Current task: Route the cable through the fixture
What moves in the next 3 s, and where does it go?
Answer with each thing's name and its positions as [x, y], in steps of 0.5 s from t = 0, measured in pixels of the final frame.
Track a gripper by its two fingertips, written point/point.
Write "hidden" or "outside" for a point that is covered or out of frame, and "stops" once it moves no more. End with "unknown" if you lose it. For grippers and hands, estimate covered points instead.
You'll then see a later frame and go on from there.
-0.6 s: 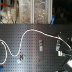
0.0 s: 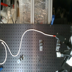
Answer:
white cable with red band: [22, 39] [21, 39] [20, 38] stops
robot gripper: [69, 48]/[68, 49] [62, 46]/[61, 48] [58, 46]/[57, 48] [57, 47]/[57, 49] [57, 46]/[57, 48] [57, 45]/[57, 46] [57, 45]/[57, 47]

